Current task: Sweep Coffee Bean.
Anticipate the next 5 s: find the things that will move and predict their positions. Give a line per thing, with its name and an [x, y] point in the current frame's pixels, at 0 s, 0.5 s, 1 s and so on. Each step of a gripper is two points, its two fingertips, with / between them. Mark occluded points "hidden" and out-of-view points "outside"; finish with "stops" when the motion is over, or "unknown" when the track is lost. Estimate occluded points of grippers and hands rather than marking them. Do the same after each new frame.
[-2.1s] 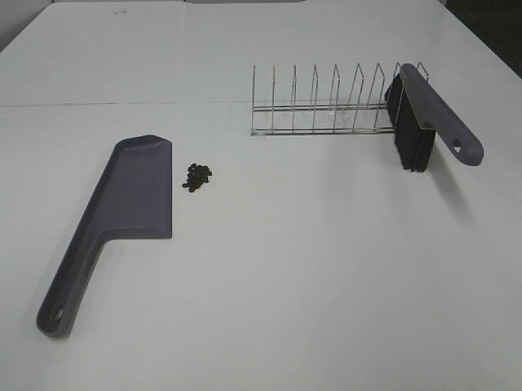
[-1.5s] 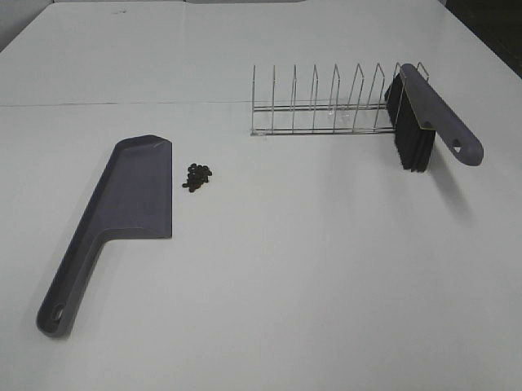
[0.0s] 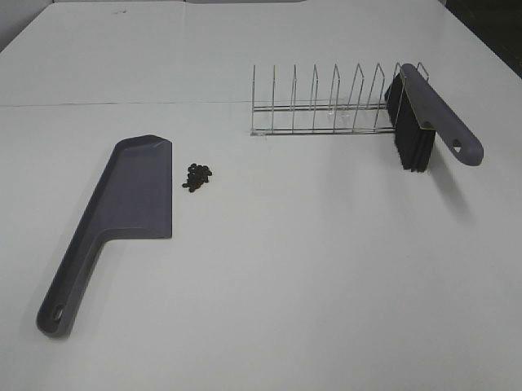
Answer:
left gripper: outside outside outside outside outside outside outside [4, 208]/[65, 204] [36, 249]/[96, 250] [43, 257]/[102, 260] [64, 267]/[93, 270]

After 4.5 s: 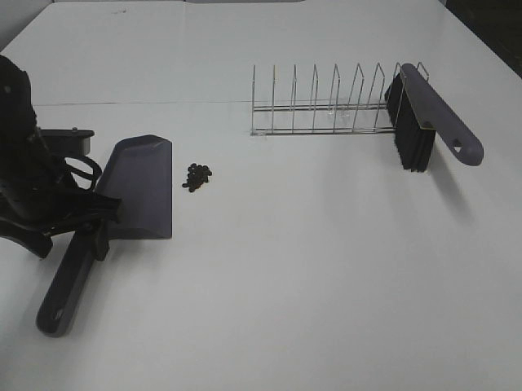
gray dustpan: [114, 218] [113, 218] [113, 208] [110, 185] [110, 184] [110, 185] [110, 186] [110, 188] [110, 191] stops
gray brush with black bristles: [426, 119] [426, 119] [426, 119] [426, 119] [426, 119] [426, 119] [426, 119] [426, 119] [426, 119] [427, 119] [439, 89]
left gripper: [43, 257]/[102, 260] [64, 266]/[93, 269] [60, 251]/[90, 254] [57, 232]/[89, 234] stops
right gripper: outside outside outside outside outside outside [430, 46]/[490, 43] [412, 61]/[467, 58] [400, 88]/[451, 85] [401, 111]/[442, 107] [420, 85]/[447, 78]

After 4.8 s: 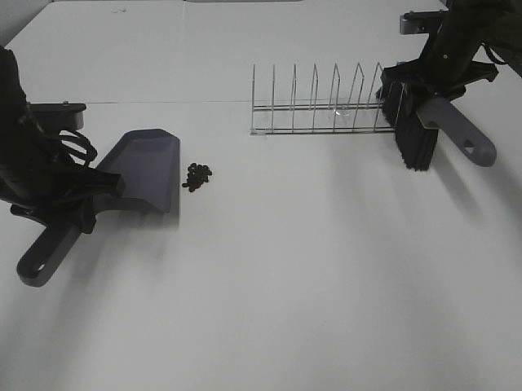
gray dustpan: [110, 194] [110, 194] [111, 200] [125, 221] [132, 222] stops
gray brush with black bristles: [430, 119] [454, 44] [426, 68] [379, 142] [299, 187] [222, 185] [239, 116] [340, 54] [440, 99] [471, 129] [458, 134]
dark coffee beans: [197, 177] [197, 177] [197, 177] [197, 177] [199, 177] hidden [134, 214] stops
left gripper: [56, 230]/[88, 233] [56, 230]/[88, 233] [58, 239]/[89, 242] [73, 267]/[103, 272] [79, 269]/[108, 274] stops
right gripper: [410, 115]/[436, 109] [435, 39]/[464, 32] [403, 62]/[434, 55] [350, 140]/[377, 132] [272, 186]/[297, 177] [194, 188]/[220, 178] [211, 114]/[240, 105] [305, 38]/[336, 29] [417, 94]/[447, 87] [454, 131]/[483, 124] [439, 136]/[467, 129]

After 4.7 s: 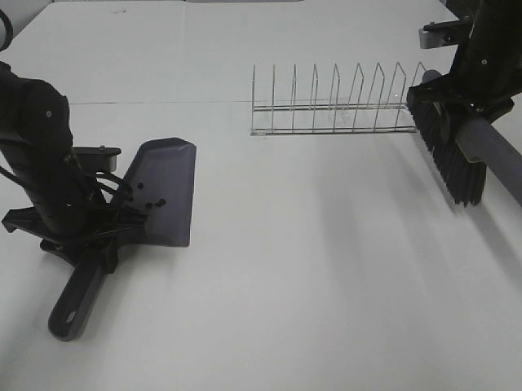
gray dustpan: [133, 222] [133, 222] [133, 222] [133, 222] [133, 222] [136, 219] [148, 214] [168, 206] [185, 200] stops
gray brush with black bristles: [465, 138] [453, 129] [440, 120] [434, 114] [430, 118] stops
dark coffee beans: [134, 214] [134, 214] [134, 214] [134, 214] [134, 214] [136, 212] [147, 209] [163, 205] [177, 201] stops
left gripper: [81, 268]/[110, 273] [81, 268]/[110, 273] [81, 268]/[111, 273] [81, 268]/[111, 273] [81, 268]/[111, 273] [84, 266]/[114, 271] [95, 263]/[130, 266] [110, 259]/[154, 259] [124, 256]/[175, 254] outside outside
right gripper: [447, 143]/[475, 135] [432, 130]/[460, 123] [418, 117]/[445, 110] [412, 108]/[439, 103] [409, 108]/[445, 103] [413, 66]/[457, 63] [411, 71]/[461, 64] [398, 141]/[454, 125] [387, 201]/[449, 178] outside outside

